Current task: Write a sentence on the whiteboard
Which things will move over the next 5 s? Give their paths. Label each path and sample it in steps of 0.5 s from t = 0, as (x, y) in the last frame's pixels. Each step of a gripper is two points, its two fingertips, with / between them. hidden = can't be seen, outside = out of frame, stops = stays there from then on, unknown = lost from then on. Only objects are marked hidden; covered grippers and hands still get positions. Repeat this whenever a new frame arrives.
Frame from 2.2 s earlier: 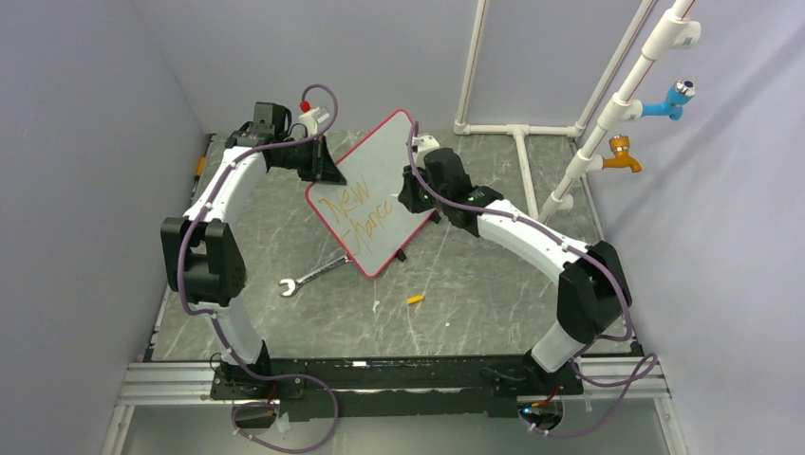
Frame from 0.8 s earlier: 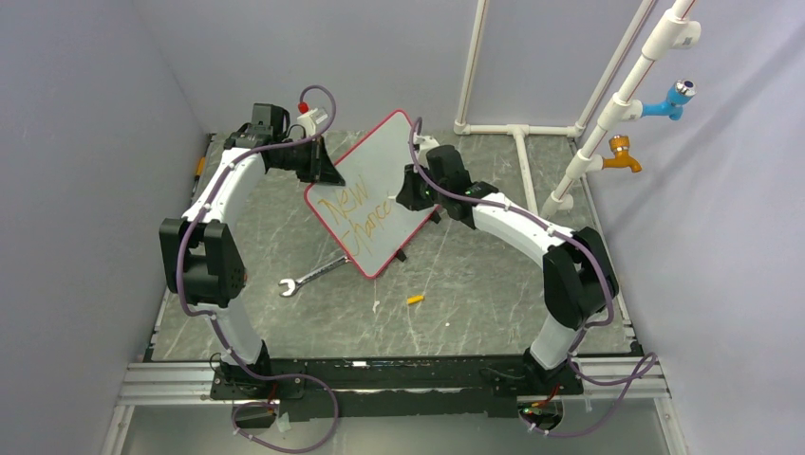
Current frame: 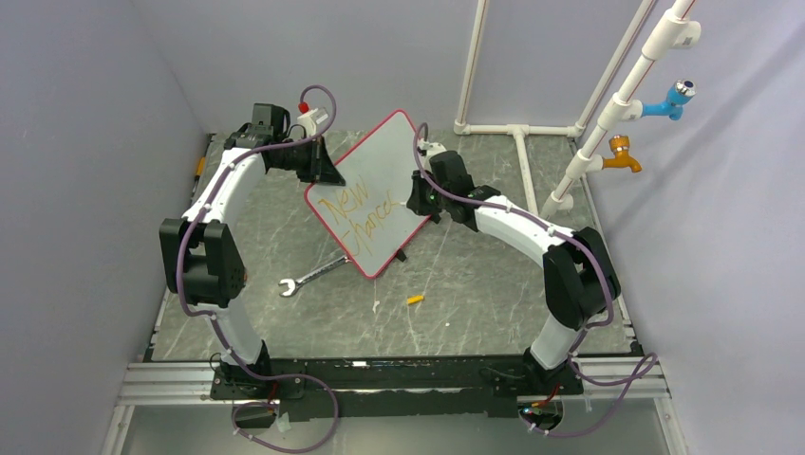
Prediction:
white marker: (411, 205) (409, 211) (405, 209) (420, 194) (428, 193) (425, 188) (422, 184) stops
robot's right gripper: (409, 204)/(411, 204) (405, 212)/(408, 211) (403, 209)/(406, 208) (422, 189)/(425, 189) (426, 192)/(429, 191) (423, 188)/(426, 187) (417, 181)/(420, 181) stops

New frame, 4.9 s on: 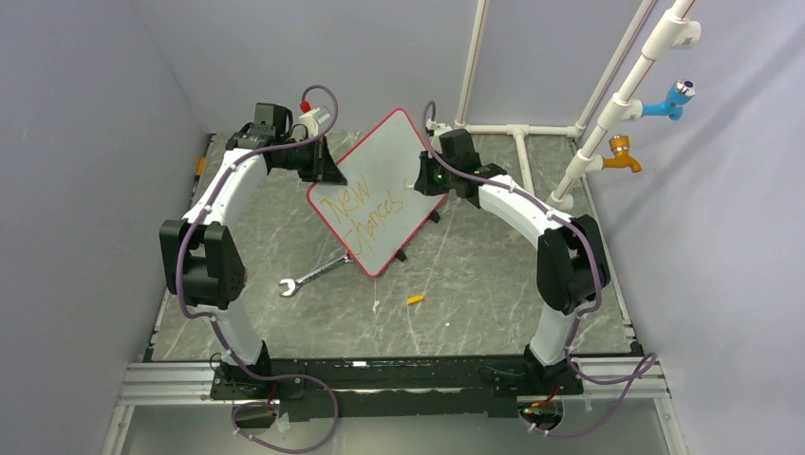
white marker: (419, 187) (419, 184) (419, 182) (418, 180) (421, 185) (427, 185) (433, 184) (436, 181) (432, 175) stops
robot's right gripper: (415, 187)/(418, 187) (416, 183)/(418, 182) (415, 182)/(417, 181) (414, 179)/(417, 179) (418, 185)/(420, 185) (418, 185)/(421, 185) (424, 178)/(427, 177) (436, 185)/(439, 184) (435, 177)/(437, 177) (425, 172)/(427, 171) (424, 174)/(427, 174)

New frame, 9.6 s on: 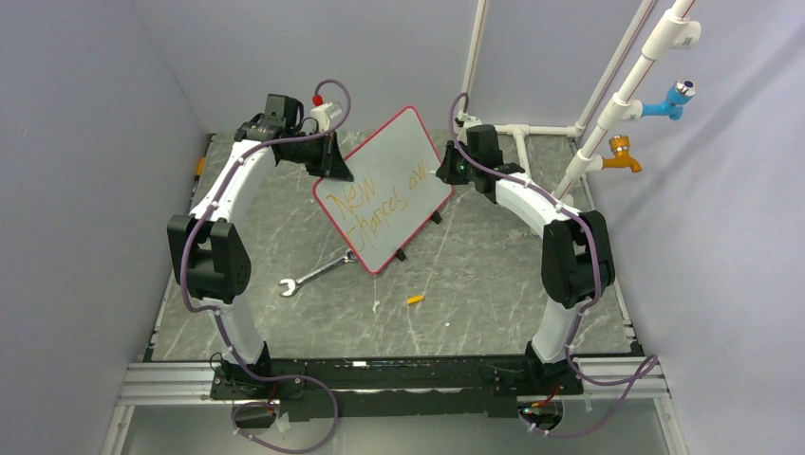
white marker: (440, 173) (439, 163) (440, 166) (444, 170) (444, 163) (444, 160) (446, 170) (440, 155) (440, 151) (445, 164) (445, 176)
robot's right gripper: (437, 174)/(440, 174) (435, 162)/(438, 162) (436, 167)/(438, 166) (441, 171)/(444, 171) (441, 159)/(444, 159) (439, 159)/(442, 159) (444, 174)/(447, 174) (438, 155)/(440, 155) (436, 152)/(439, 152) (441, 157)/(444, 157) (442, 183)/(445, 183)

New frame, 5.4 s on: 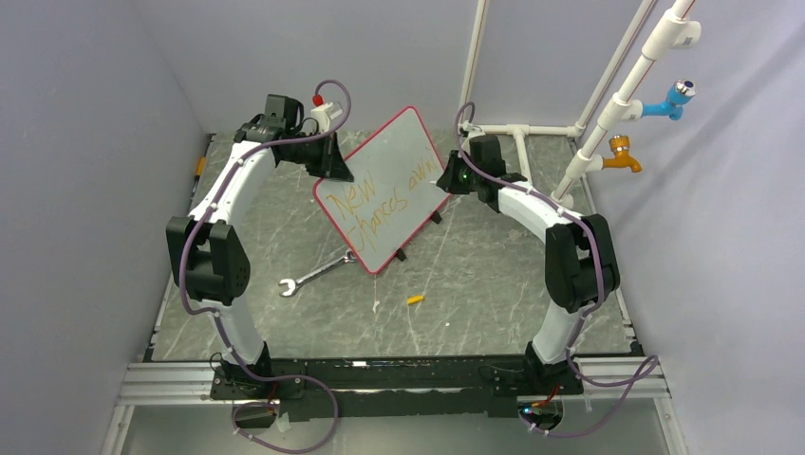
white marker: (441, 184) (445, 179) (446, 175) (446, 180) (448, 191) (449, 180) (457, 182) (463, 189) (468, 196) stops
robot's left gripper: (353, 179)/(353, 179) (352, 179)/(353, 179) (353, 179)/(353, 179) (353, 179)/(353, 179) (353, 179)/(353, 179) (353, 179)/(353, 179) (353, 179)/(353, 179) (353, 179)/(353, 179) (345, 178)/(349, 179) (334, 182)/(343, 184) (329, 180)/(342, 184)
robot's right gripper: (438, 183)/(441, 184) (441, 178)/(444, 178) (443, 177)/(446, 177) (441, 177)/(444, 178) (443, 191)/(446, 191) (445, 181)/(448, 181) (454, 181)/(457, 181) (465, 183)/(468, 183) (467, 194)/(470, 195) stops

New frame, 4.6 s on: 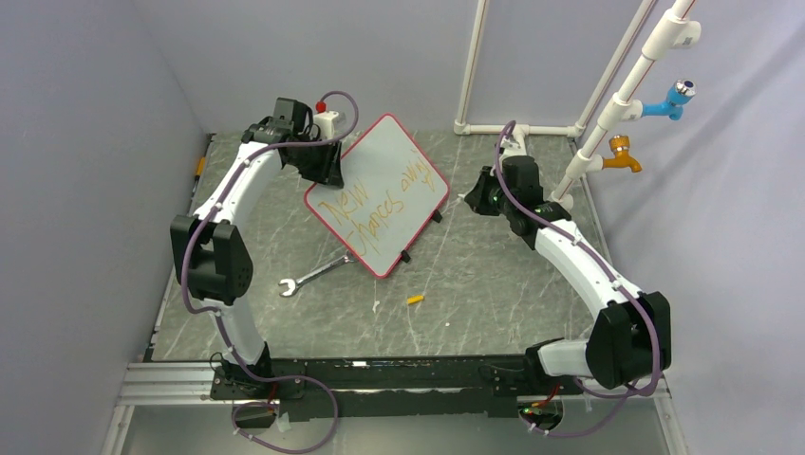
white marker: (470, 199) (470, 199) (472, 197) (475, 196) (479, 198) (483, 209) (485, 213) (485, 214) (486, 215) (485, 218) (472, 219)
yellow marker cap: (415, 299) (415, 299) (415, 299) (415, 299) (415, 299) (415, 299) hidden hidden hidden hidden (411, 265)
robot's left gripper: (333, 182)/(343, 185) (328, 179)/(342, 183) (327, 166)/(346, 172) (321, 153)/(349, 169) (349, 201)/(373, 225) (395, 256)/(409, 282) (410, 283)/(420, 306) (409, 293)/(417, 309) (417, 299)/(417, 299) (419, 291)/(419, 291) (406, 271)/(406, 271)
robot's right gripper: (468, 198)/(471, 198) (468, 197)/(471, 197) (469, 197)/(471, 198) (472, 195)/(475, 195) (477, 193)/(480, 194) (481, 208)/(484, 208) (484, 211)/(487, 212) (485, 213)/(488, 213) (486, 214)/(489, 215) (486, 216)/(489, 216) (468, 220)/(471, 220)

